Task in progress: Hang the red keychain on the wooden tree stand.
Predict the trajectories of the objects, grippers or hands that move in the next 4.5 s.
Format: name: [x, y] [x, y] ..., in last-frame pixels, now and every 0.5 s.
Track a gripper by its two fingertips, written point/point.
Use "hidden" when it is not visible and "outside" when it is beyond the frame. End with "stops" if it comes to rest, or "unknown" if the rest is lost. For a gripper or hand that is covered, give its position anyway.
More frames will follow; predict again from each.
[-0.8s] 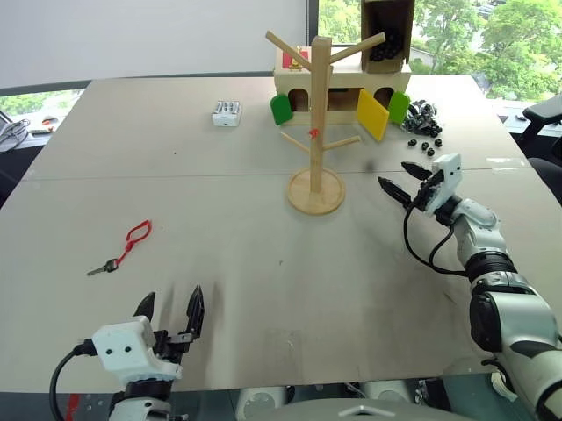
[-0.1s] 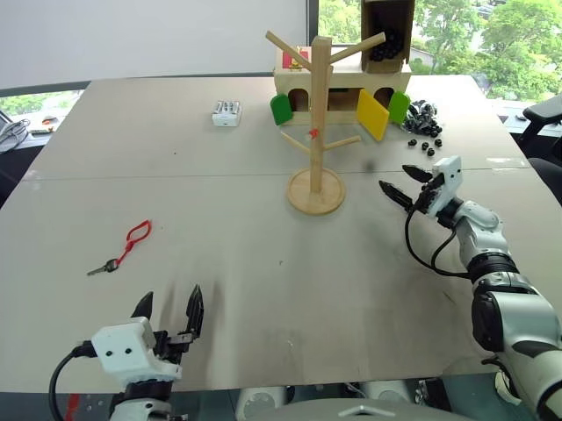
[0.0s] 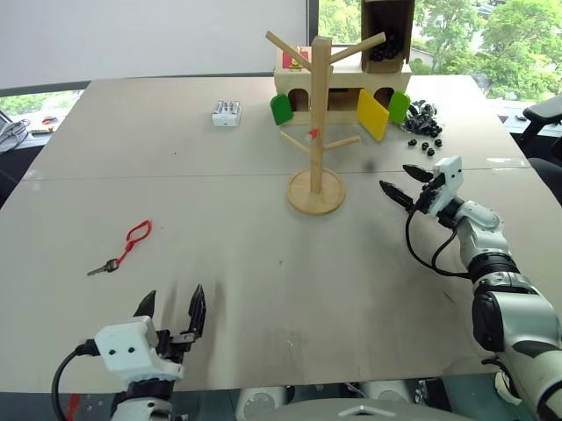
red keychain with key: [124, 249] [124, 249] [124, 249] [124, 249] [126, 250] [182, 203] [294, 138] [310, 157] [322, 161] [329, 161]
left gripper: [155, 290]/[199, 284] [126, 230]/[171, 230] [118, 231]/[157, 231] [119, 242]/[157, 241] [130, 245]/[141, 246] [187, 198]/[191, 201] [292, 139]/[298, 143] [309, 155]/[314, 159] [300, 148]/[317, 155] [241, 175]/[276, 179]
right gripper: [379, 181]/[402, 165] [379, 266]/[383, 227] [379, 260]/[384, 218] [378, 253]/[385, 211] [377, 250]/[385, 208] [400, 238]/[408, 196] [439, 175]/[454, 131] [442, 179]/[458, 135] [442, 177]/[459, 134] [424, 160]/[458, 139]

